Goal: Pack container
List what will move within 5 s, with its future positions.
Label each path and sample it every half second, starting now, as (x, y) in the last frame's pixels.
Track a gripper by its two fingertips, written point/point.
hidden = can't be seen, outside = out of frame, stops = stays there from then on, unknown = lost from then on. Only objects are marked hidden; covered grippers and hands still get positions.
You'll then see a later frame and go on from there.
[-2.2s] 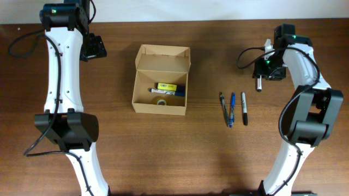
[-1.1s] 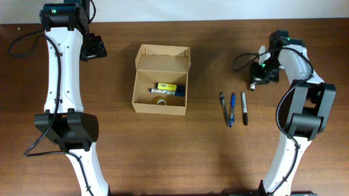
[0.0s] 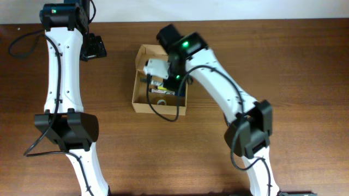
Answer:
white marker with black cap: (159, 84) (162, 96) stops
robot's right gripper: (168, 88)/(168, 88) (170, 101)/(170, 97) (165, 67)/(171, 59) (214, 57)/(222, 54) (214, 88)/(224, 86) (219, 81)/(232, 76) (219, 93)/(235, 90) (221, 99)/(233, 97) (220, 109)/(232, 107) (218, 110)/(230, 108) (219, 109)/(228, 107)

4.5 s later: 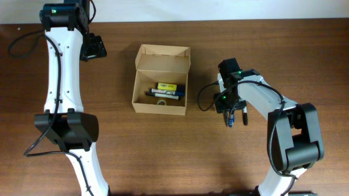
dark grey pen: (224, 109) (224, 109) (225, 111) (220, 86) (187, 81) (165, 90) (163, 94) (163, 95) stops
robot's right gripper: (218, 110)/(230, 108) (219, 109)/(228, 107) (224, 110)/(225, 110) (225, 82)/(225, 82) (179, 86)/(179, 86) (159, 84)/(159, 84) (163, 93)/(163, 93) (166, 98)/(169, 89) (206, 44)/(217, 35) (233, 100)/(243, 96) (229, 108)/(239, 105)

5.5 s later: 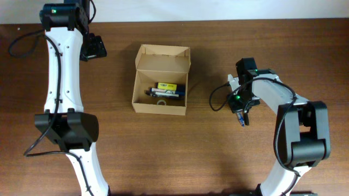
blue pen: (238, 110) (209, 98) (181, 87) (161, 85) (163, 95) (165, 102) stops
slim grey and black marker: (244, 108) hidden hidden (244, 108) (244, 108) (244, 108) (244, 108) (244, 108) (244, 108) (244, 78) (202, 71)
robot's right gripper: (236, 109)/(236, 109) (228, 83)/(228, 83) (177, 62)/(177, 62) (163, 90)/(163, 90) (161, 101)/(162, 91) (168, 77)/(173, 65) (248, 63)/(260, 59) (245, 108)/(254, 107) (241, 112)/(247, 112) (242, 94)/(242, 94) (192, 57)/(192, 57)

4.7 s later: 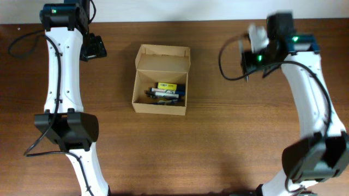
slim grey and black marker: (244, 61) (182, 76) (164, 86) (162, 93) stops
cardboard box with hinged lid: (161, 80) (161, 80) (161, 80) (161, 80) (161, 80) (161, 80) (161, 80) (161, 80) (161, 80) (161, 78) (159, 73)
robot's left gripper: (67, 64)/(97, 57) (67, 64)/(97, 57) (67, 64)/(97, 57) (67, 64)/(97, 57) (71, 58)/(100, 49) (111, 36)/(115, 34) (127, 59)/(128, 59) (138, 63)/(138, 63) (140, 56)/(141, 55) (142, 50)/(142, 50) (145, 41)/(145, 41)
robot's right gripper: (242, 64)/(242, 64) (171, 72)/(171, 71) (165, 97)/(165, 96) (166, 99)/(167, 91) (163, 54)/(172, 45) (217, 34)/(217, 34) (206, 56)/(206, 56) (200, 69)/(200, 69) (190, 63)/(190, 63) (185, 61)/(185, 61) (178, 53)/(178, 53)

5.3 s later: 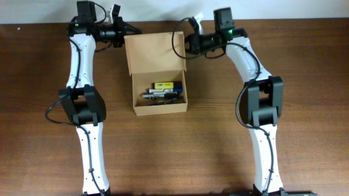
cardboard box with hinged lid: (157, 73) (158, 85) (159, 92) stops
robot's left gripper: (141, 31)/(141, 31) (143, 40)/(143, 40) (146, 49)/(146, 49) (139, 64)/(139, 64) (143, 94)/(143, 94) (144, 97)/(144, 97) (144, 97)/(144, 97) (144, 97)/(144, 97) (143, 96)/(143, 96) (111, 31)/(113, 31) outside
robot's right gripper: (175, 46)/(175, 46) (177, 47)/(177, 47) (182, 69)/(182, 69) (190, 76)/(190, 76) (188, 80)/(188, 80) (190, 97)/(190, 97) (183, 91)/(183, 91) (182, 95)/(182, 95) (182, 84)/(182, 84) (222, 13)/(222, 13) outside

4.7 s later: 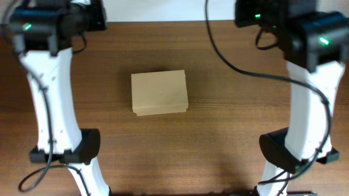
robot's left gripper: (94, 12)/(99, 11) (57, 3)/outside stops
robot's right gripper: outside outside outside (243, 1)/outside (244, 12)/(288, 3) (277, 76)/(321, 72) (259, 109)/(292, 108) (248, 118)/(278, 117) (249, 123)/(278, 124) stops

